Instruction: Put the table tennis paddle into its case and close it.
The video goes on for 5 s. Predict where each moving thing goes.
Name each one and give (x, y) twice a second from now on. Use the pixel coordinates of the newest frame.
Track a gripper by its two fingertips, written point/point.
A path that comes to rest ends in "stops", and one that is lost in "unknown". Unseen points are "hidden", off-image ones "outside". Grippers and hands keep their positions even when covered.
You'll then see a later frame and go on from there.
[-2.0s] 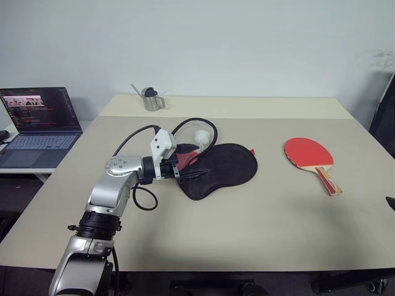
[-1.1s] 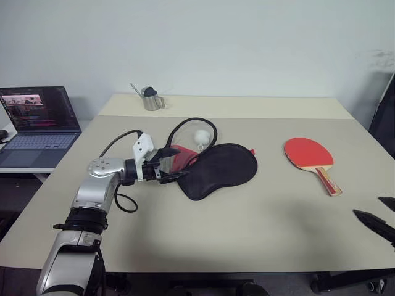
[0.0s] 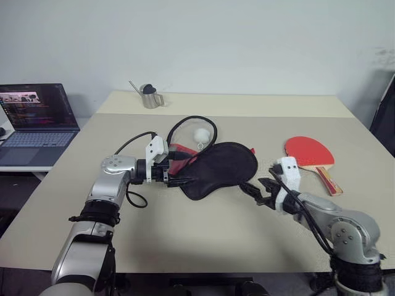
red table tennis paddle: (312, 159) (312, 159) (309, 157) (305, 157) stops
black and red paddle case: (209, 162) (207, 160) (206, 160) (203, 160) (201, 160) (194, 156) (194, 157) (194, 157) (194, 157) (193, 157) (197, 160)
right gripper: (238, 183)/(257, 179) (235, 179)/(254, 178) (229, 173)/(246, 172) (228, 178)/(246, 175) (223, 179)/(239, 174) (219, 162)/(222, 158) (219, 162)/(222, 160) (221, 168)/(224, 165) (223, 170)/(226, 168) (223, 172)/(226, 169) (232, 172)/(235, 169)

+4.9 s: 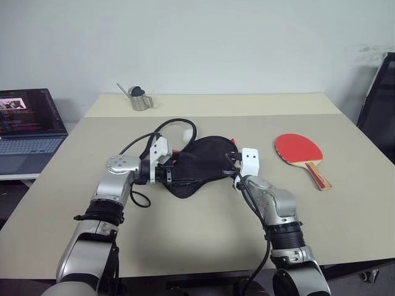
black and red paddle case: (190, 158) (223, 166) (222, 168) (223, 168) (223, 168) (224, 168) (226, 168) (233, 171) stops
left gripper: (197, 157)/(202, 181) (208, 160)/(212, 186) (211, 162)/(214, 187) (214, 163)/(217, 188) (217, 162)/(220, 187) (213, 163)/(215, 189) (209, 170)/(212, 196) (209, 172)/(213, 199) (213, 171)/(215, 198) (220, 165)/(222, 193) (233, 163)/(233, 191)
right gripper: (222, 172)/(225, 170) (272, 171)/(274, 169) (262, 158)/(265, 156) (268, 163)/(288, 160) (247, 183)/(268, 184) (245, 183)/(258, 183) (259, 184)/(262, 182) (274, 180)/(277, 178) (283, 175)/(290, 173) (312, 173)/(334, 168) (320, 175)/(341, 173)

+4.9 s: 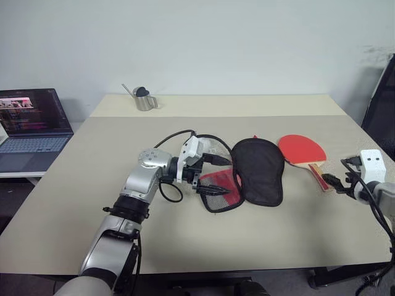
red table tennis paddle: (305, 157) (305, 157) (298, 155) (303, 160) (308, 165) (311, 168) (311, 168) (311, 168) (311, 167) (308, 159) (286, 150)
left gripper: (232, 163)/(231, 191) (238, 162)/(237, 191) (237, 162)/(237, 190) (230, 160)/(231, 187) (223, 158)/(225, 184) (220, 157)/(222, 183) stops
right gripper: (322, 175)/(344, 173) (313, 175)/(331, 172) (304, 172)/(320, 169) (305, 177)/(318, 172) (306, 182)/(316, 175) (312, 177)/(325, 173) (308, 177)/(327, 175) (303, 180)/(324, 178) (307, 182)/(323, 180) (307, 176)/(321, 174) (285, 168)/(298, 166)

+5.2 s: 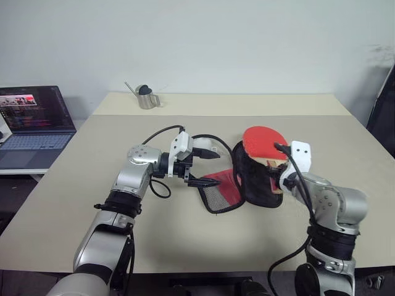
red table tennis paddle: (267, 152) (260, 160) (259, 163) (259, 163) (259, 164) (259, 164) (259, 164) (261, 164) (264, 165) (262, 164) (260, 164)
black and red paddle case: (233, 173) (233, 173) (233, 173) (233, 173) (233, 173) (233, 173) (233, 173) (235, 173) (246, 170) (258, 170) (259, 171)
left gripper: (221, 156)/(222, 182) (221, 156)/(222, 182) (221, 156)/(222, 182) (209, 158)/(212, 181) (194, 159)/(201, 180) (180, 151)/(191, 170) (171, 151)/(183, 169) (177, 156)/(188, 173) (211, 153)/(221, 173) (246, 150)/(257, 171) (241, 147)/(251, 168)
right gripper: (267, 169)/(280, 166) (258, 177)/(271, 175) (254, 178)/(268, 176) (258, 176)/(278, 169) (268, 177)/(289, 163) (271, 178)/(293, 163) (271, 182)/(291, 165) (271, 184)/(291, 167) (278, 181)/(299, 165) (288, 180)/(310, 167) (287, 178)/(309, 169)

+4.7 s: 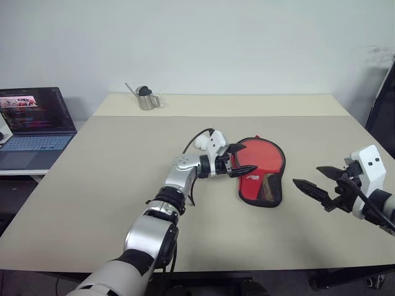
red table tennis paddle: (260, 164) (260, 164) (259, 164) (257, 164) (255, 164) (242, 181) (230, 197) (228, 209) (233, 211) stops
black and red paddle case: (259, 171) (258, 171) (258, 171) (256, 171) (254, 170) (242, 187) (230, 204) (229, 218) (234, 221) stops
left gripper: (247, 146)/(258, 166) (238, 147)/(246, 170) (228, 148)/(234, 173) (221, 148)/(225, 175) (217, 149)/(220, 175) (210, 170)/(209, 199) (204, 192)/(198, 223) (204, 199)/(197, 230) (205, 199)/(198, 230) (205, 172)/(207, 197) (202, 156)/(210, 177)
right gripper: (293, 179)/(316, 168) (283, 178)/(304, 169) (273, 176)/(292, 171) (264, 176)/(281, 173) (260, 178)/(267, 177) (248, 195)/(253, 194) (235, 212)/(238, 212) (235, 226)/(239, 225) (253, 228)/(270, 226) (250, 203)/(271, 191) (235, 199)/(256, 187)

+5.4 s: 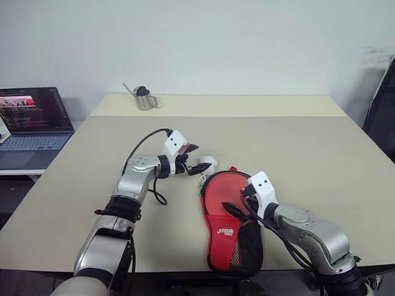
left gripper: (199, 147)/(212, 164) (201, 151)/(212, 164) (203, 156)/(211, 164) (208, 159)/(215, 164) (221, 161)/(227, 165) (233, 162)/(238, 165) (246, 162)/(250, 165) (257, 171)/(260, 174) (259, 174)/(265, 180) (252, 149)/(268, 161) (226, 129)/(241, 142)

